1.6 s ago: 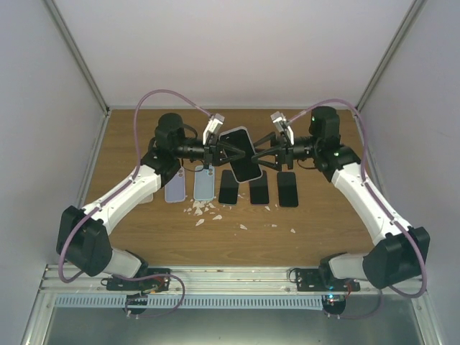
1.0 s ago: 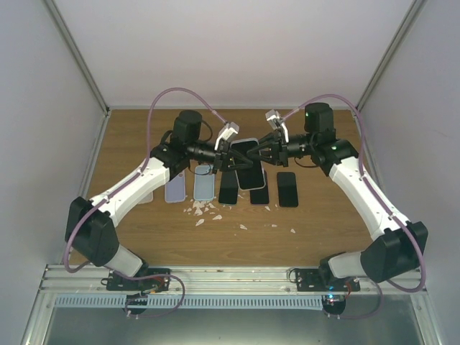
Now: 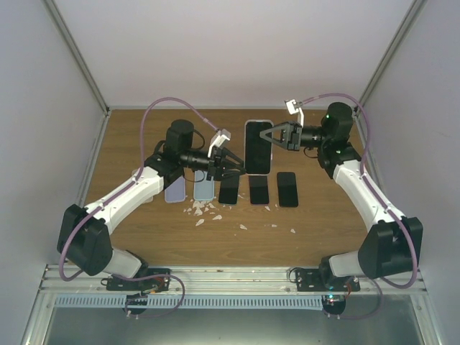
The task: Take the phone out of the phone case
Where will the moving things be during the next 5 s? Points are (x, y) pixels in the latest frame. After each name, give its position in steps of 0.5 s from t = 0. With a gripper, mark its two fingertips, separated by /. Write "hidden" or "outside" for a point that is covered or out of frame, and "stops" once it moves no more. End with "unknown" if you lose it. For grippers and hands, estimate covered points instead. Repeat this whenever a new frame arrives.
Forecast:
robot's left gripper: (245, 165)/(245, 172) (245, 166)/(245, 171) (246, 166)/(246, 169) (245, 164)/(245, 166) (245, 164)/(246, 165) (240, 158)/(243, 162) (245, 166)/(244, 178) (247, 165)/(248, 173) (248, 163)/(249, 169) (251, 157)/(252, 160) (247, 154)/(247, 154)

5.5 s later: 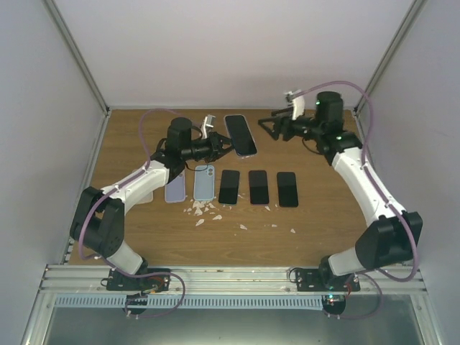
blue phone with black screen: (240, 136) (226, 137) (225, 138) (224, 139) (223, 140) (226, 134) (261, 120) (302, 137) (317, 164) (320, 181) (321, 186)
clear case with white ring: (240, 136) (226, 137) (224, 139) (223, 140) (221, 142) (221, 139) (214, 140) (212, 139) (212, 135) stops
robot's left gripper: (236, 144)/(237, 143) (225, 145)/(226, 144) (224, 147)/(226, 146) (227, 149)/(229, 148) (228, 148)/(229, 146) (223, 141)/(225, 139) (210, 150)/(211, 148) (210, 148)/(211, 147) (210, 146)/(211, 144) (210, 143)/(211, 141) (209, 142)/(211, 141)
robot's right gripper: (258, 122)/(271, 115) (236, 148)/(248, 134) (231, 160)/(240, 147) (233, 154)/(241, 144) (234, 147)/(236, 145) (233, 138)/(234, 136) (267, 114)/(269, 113) (313, 149)/(315, 148) (326, 174)/(328, 172) (327, 188)/(329, 186) (325, 192)/(327, 190)

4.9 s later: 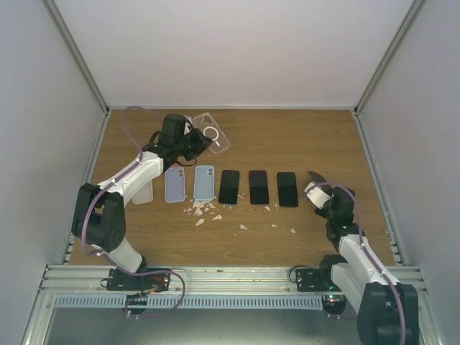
blue phone with black screen: (322, 185) (318, 188) (317, 189) (317, 190) (316, 190) (315, 190) (312, 189) stops
clear case with white ring: (211, 133) (211, 134) (211, 133) (211, 132) (211, 132) (210, 131) (210, 130) (188, 129) (150, 129) (129, 152) (119, 181)
robot's left gripper: (209, 142)/(210, 141) (209, 142)/(211, 141) (209, 142)/(211, 141) (208, 141)/(210, 139) (208, 141)/(210, 139) (208, 139)/(209, 138) (207, 139)/(209, 137) (192, 134)/(194, 133) (144, 129)/(146, 129) (113, 166)/(115, 166) (111, 190)/(113, 190)
robot's right gripper: (326, 192)/(327, 190) (317, 194)/(321, 189) (313, 205)/(323, 188) (321, 195)/(338, 176) (335, 204)/(345, 190) (331, 206)/(338, 195) (322, 210)/(327, 200) (324, 207)/(333, 192) (317, 182)/(331, 163) (299, 176)/(314, 158) (295, 178)/(310, 162)

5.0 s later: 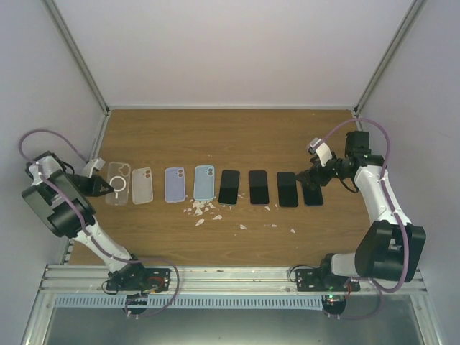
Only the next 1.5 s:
robot's left gripper: (111, 190)/(112, 190) (107, 194)/(110, 194) (95, 189)/(115, 187) (108, 140)/(131, 146)

